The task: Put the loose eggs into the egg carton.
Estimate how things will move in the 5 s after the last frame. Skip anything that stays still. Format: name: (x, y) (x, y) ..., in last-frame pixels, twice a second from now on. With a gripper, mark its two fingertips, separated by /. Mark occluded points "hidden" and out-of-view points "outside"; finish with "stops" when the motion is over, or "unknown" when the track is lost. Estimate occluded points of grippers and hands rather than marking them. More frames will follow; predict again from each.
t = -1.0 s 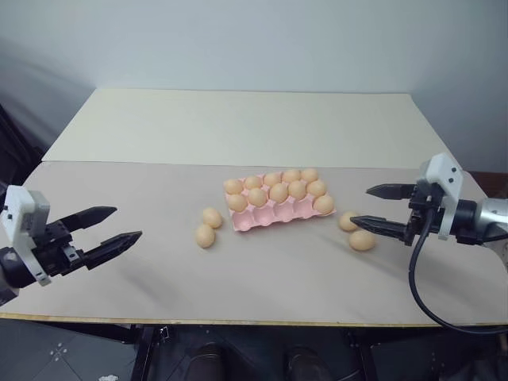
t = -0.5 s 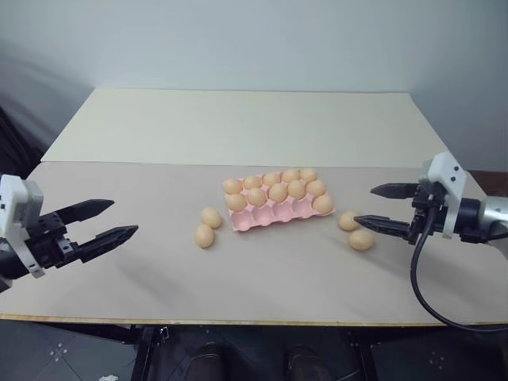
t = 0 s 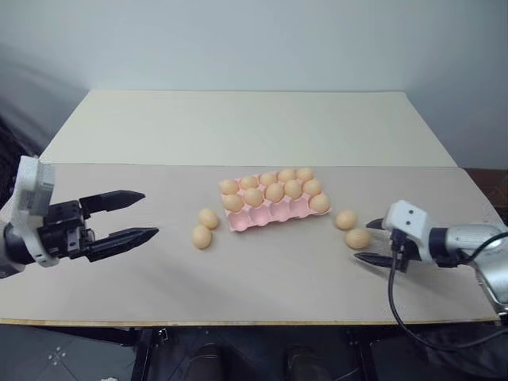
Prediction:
brown egg: (358, 238) (361, 237) (298, 194) (303, 202) (303, 203) (303, 205) (302, 205) (298, 206) (298, 205) (298, 205) (304, 206)
brown egg: (345, 220) (346, 220) (346, 220) (344, 219) (345, 220) (347, 220) (352, 216) (292, 182) (279, 210) (278, 210) (283, 211)
left gripper: (159, 229)/(145, 195) (160, 233)/(146, 199) (152, 187)/(131, 160) (152, 190)/(133, 164) (150, 196)/(131, 170) (148, 203)/(129, 177) (146, 209)/(128, 182) (144, 203)/(125, 176) (143, 208)/(123, 181) (118, 232)/(98, 206) (203, 240)/(181, 217)
right gripper: (354, 255)/(366, 225) (355, 243)/(365, 226) (291, 202)/(302, 186) (298, 210)/(307, 191) (311, 218)/(323, 197) (325, 226)/(340, 203) (339, 222)/(352, 206) (281, 191)/(294, 169) (270, 212)/(286, 190) (344, 216)/(360, 185) (341, 218)/(356, 187)

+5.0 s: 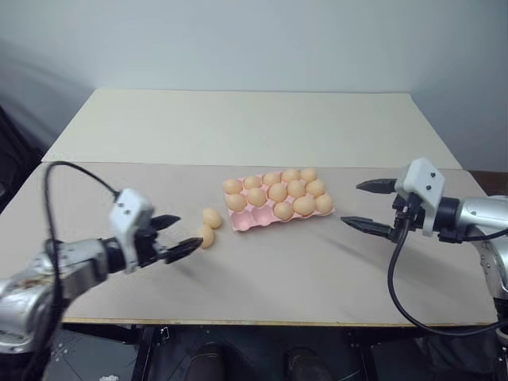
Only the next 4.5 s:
brown egg: (204, 236) (199, 222) (192, 204) (211, 200) (236, 208) (260, 215) (266, 215) stops
brown egg: (211, 217) (212, 217) (214, 217) (212, 218) (210, 218) (208, 219) (213, 217) (212, 217) (209, 216) (235, 204)
left gripper: (203, 240)/(181, 217) (205, 222)/(184, 208) (198, 207)/(182, 197) (205, 200)/(191, 188) (203, 201)/(185, 183) (200, 202)/(179, 177) (176, 225)/(154, 200) (225, 224)/(208, 202) (224, 221)/(211, 206) (252, 213)/(240, 195)
right gripper: (341, 218)/(356, 187) (338, 213)/(356, 182) (337, 208)/(358, 176) (337, 206)/(358, 176) (335, 203)/(357, 172) (334, 200)/(356, 169) (333, 204)/(352, 173) (331, 204)/(351, 172) (334, 199)/(357, 167) (333, 200)/(354, 168)

